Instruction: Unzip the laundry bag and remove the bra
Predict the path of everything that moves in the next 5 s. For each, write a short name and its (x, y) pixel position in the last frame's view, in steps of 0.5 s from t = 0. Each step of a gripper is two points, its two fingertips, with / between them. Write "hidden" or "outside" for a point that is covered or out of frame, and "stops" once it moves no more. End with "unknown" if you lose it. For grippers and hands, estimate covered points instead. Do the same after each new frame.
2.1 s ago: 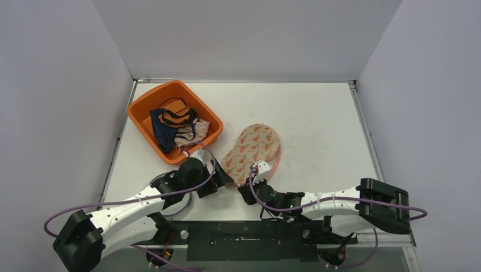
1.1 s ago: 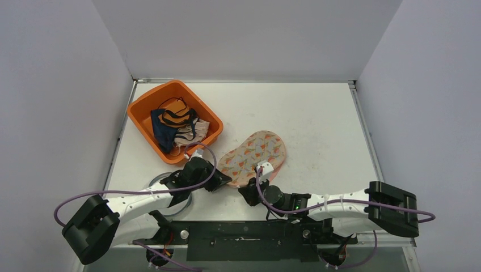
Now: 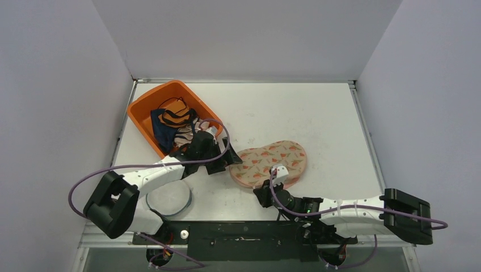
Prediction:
patterned mesh laundry bag: (268, 164) (263, 167) (263, 168) (264, 170) (264, 172) (264, 172) (263, 173) (261, 173) (258, 173) (247, 166) (245, 163)
robot's left gripper: (225, 168)/(241, 161) (215, 186)/(230, 176) (230, 177)/(235, 173) (233, 175)/(233, 174) (231, 170)/(232, 170) (219, 172)/(234, 161) (229, 188)/(243, 179) (235, 180)/(249, 171) (242, 172)/(243, 172) (229, 168)/(230, 167) (224, 166)/(225, 166)
robot's right gripper: (254, 190)/(256, 189) (239, 185)/(241, 185) (237, 187)/(239, 186) (249, 186)/(251, 185) (260, 186)/(262, 185) (261, 187)/(262, 187) (251, 186)/(252, 186) (250, 185)/(252, 184) (253, 185)/(254, 185) (257, 188)/(258, 187) (260, 188)/(262, 188)

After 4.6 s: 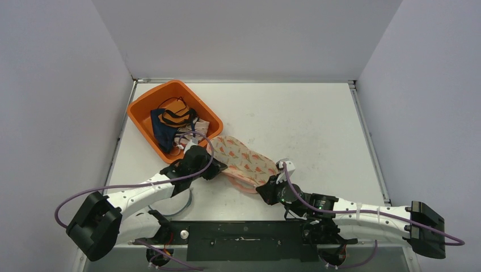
patterned mesh laundry bag: (243, 164) (246, 163) (255, 161) (251, 158) (249, 156) (252, 154) (259, 151) (268, 150) stops
robot's left gripper: (225, 166)/(225, 165) (225, 166)/(226, 165) (227, 163)/(241, 152) (229, 182)/(244, 171) (242, 173)/(250, 167) (246, 169)/(246, 169) (252, 161)/(253, 160) (239, 166)/(257, 160) (234, 180)/(249, 171) (245, 174)/(246, 173) (245, 171)/(246, 170)
robot's right gripper: (257, 188)/(259, 187) (263, 188)/(265, 188) (265, 189)/(266, 189) (253, 185)/(255, 184) (250, 182)/(251, 182) (257, 185)/(259, 185) (270, 186)/(271, 186) (262, 187)/(263, 187) (247, 185)/(249, 184) (247, 184)/(248, 183) (260, 187)/(261, 187)

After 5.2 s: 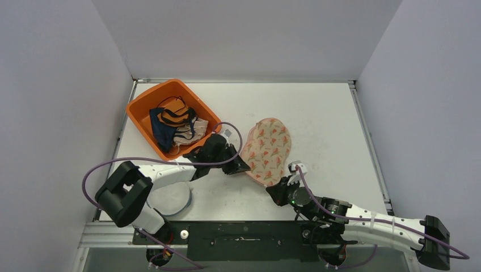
patterned mesh laundry bag: (267, 152) (271, 152) (270, 152) (268, 153) (266, 154) (265, 155) (266, 155) (264, 156) (262, 157) (260, 155) (256, 152)
robot's left gripper: (248, 168)/(249, 168) (239, 165)/(255, 156) (234, 183)/(249, 173) (243, 173)/(245, 172) (242, 172)/(243, 171) (242, 171)/(243, 170) (242, 173)/(243, 172) (243, 177)/(244, 177) (243, 178)/(244, 178) (238, 185)/(253, 174) (225, 185)/(244, 179)
robot's right gripper: (267, 189)/(268, 188) (262, 189)/(263, 188) (244, 183)/(245, 183) (248, 184)/(249, 183) (255, 186)/(256, 186) (264, 187)/(265, 187) (265, 188)/(269, 188) (262, 185)/(278, 190) (267, 169)/(279, 181) (268, 175)/(270, 176) (266, 165)/(271, 165)

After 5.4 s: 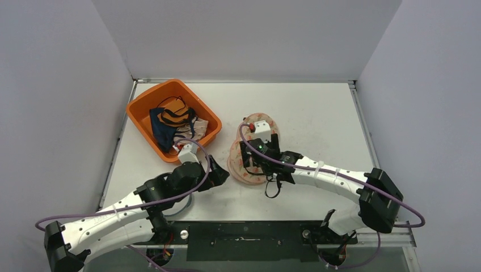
patterned mesh laundry bag: (253, 150) (255, 149) (256, 149) (255, 149) (264, 154) (272, 159) (273, 159) (273, 158) (271, 151) stops
robot's left gripper: (209, 178)/(228, 173) (196, 180)/(213, 173) (193, 182)/(210, 174) (197, 180)/(215, 173) (205, 180)/(224, 173) (206, 171)/(226, 165) (212, 171)/(230, 167) (212, 173)/(229, 168) (212, 175)/(229, 171) (215, 162)/(233, 159) (238, 158)/(250, 158)
robot's right gripper: (248, 155)/(268, 150) (227, 162)/(242, 154) (234, 155)/(236, 154) (268, 151)/(270, 151) (300, 163)/(309, 166) (281, 154)/(301, 158) (269, 179)/(282, 180) (281, 177)/(295, 182) (287, 157)/(300, 165) (278, 147)/(294, 153) (272, 158)/(286, 163)

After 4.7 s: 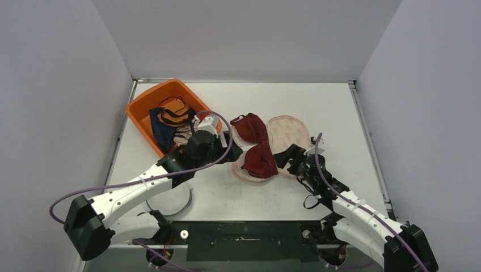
dark red bra: (256, 146) (256, 146) (256, 146) (256, 146) (256, 146) (257, 147) (260, 148) (267, 146) (262, 127) (239, 112) (216, 96)
robot's left gripper: (225, 152)/(241, 150) (245, 157)/(252, 157) (244, 163)/(246, 163) (242, 163)/(244, 163) (243, 164)/(243, 163) (243, 164)/(243, 164) (242, 162)/(244, 162) (236, 154)/(242, 153) (212, 148)/(219, 146) (191, 145)/(200, 143) (180, 147)/(190, 144)
robot's right gripper: (274, 155)/(289, 160) (270, 158)/(283, 162) (269, 154)/(281, 158) (264, 144)/(275, 151) (259, 140)/(268, 147) (257, 141)/(262, 145) (259, 140)/(260, 141) (262, 134)/(264, 134) (256, 109)/(258, 110) (225, 95)/(227, 95) (206, 73)/(206, 72)

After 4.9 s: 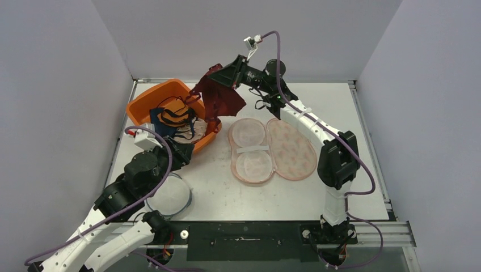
dark red bra: (219, 96) (198, 97) (195, 113) (194, 116) (195, 118) (195, 118) (195, 118) (196, 120) (196, 122) (196, 123) (184, 126)
robot's left gripper: (182, 147)/(192, 144) (172, 149)/(183, 145) (176, 153)/(187, 149) (179, 155)/(193, 151) (180, 152)/(195, 145) (172, 138)/(190, 124) (170, 115)/(188, 102) (184, 99)/(204, 91) (185, 100)/(197, 97) (184, 105)/(186, 104) (166, 97)/(168, 96)
robot's right gripper: (208, 76)/(209, 76) (189, 77)/(189, 77) (185, 94)/(186, 94) (184, 107)/(189, 109) (186, 103)/(199, 103) (200, 98)/(216, 99) (209, 136)/(226, 131) (226, 159)/(244, 152) (238, 151)/(258, 144) (242, 155)/(261, 147) (243, 156)/(262, 149)

